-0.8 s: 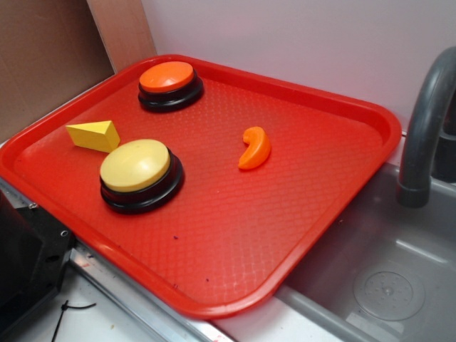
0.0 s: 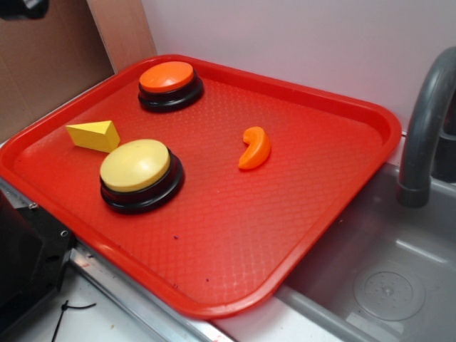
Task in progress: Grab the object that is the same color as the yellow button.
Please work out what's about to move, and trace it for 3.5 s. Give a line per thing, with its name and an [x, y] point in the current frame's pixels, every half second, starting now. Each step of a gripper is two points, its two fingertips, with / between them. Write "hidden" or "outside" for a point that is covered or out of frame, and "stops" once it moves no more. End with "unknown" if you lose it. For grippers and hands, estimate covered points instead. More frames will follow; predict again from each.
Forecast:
yellow wedge block: [95, 136] [95, 136] [95, 136] [95, 136] [106, 133] [119, 130] [110, 80] [98, 31]
robot's right gripper: outside/[32, 12] [1, 70]/[64, 49] [44, 110]/[95, 82] [79, 143]/[123, 119] [106, 152]/[148, 128] [121, 148]/[148, 133] [108, 120]/[139, 112] [100, 34]/[133, 29]

